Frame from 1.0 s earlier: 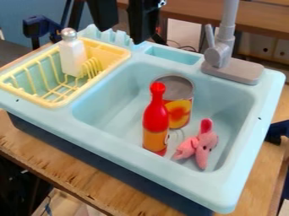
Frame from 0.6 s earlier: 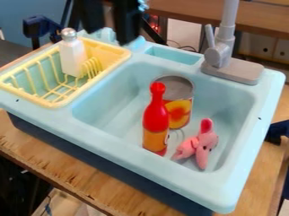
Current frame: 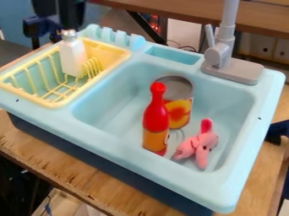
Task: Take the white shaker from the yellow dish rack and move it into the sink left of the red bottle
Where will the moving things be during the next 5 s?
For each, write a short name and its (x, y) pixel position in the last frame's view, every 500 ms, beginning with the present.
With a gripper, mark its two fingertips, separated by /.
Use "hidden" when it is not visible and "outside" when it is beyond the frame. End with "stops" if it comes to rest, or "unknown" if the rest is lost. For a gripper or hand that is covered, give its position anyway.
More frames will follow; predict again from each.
white shaker with silver cap: (73, 54) (73, 54) (73, 54) (73, 54) (73, 54) (73, 54) (72, 49) (87, 46) (113, 50) (126, 72) (124, 97)
black robot gripper: (43, 16)/(71, 29) (30, 16)/(54, 27) (30, 18)/(54, 28) (39, 23)/(61, 33) (48, 29)/(68, 37) (56, 35)/(75, 40) (60, 32)/(79, 36) (73, 28)/(92, 32) (96, 31)/(116, 34) (109, 56)/(129, 57) (109, 80)/(129, 82)

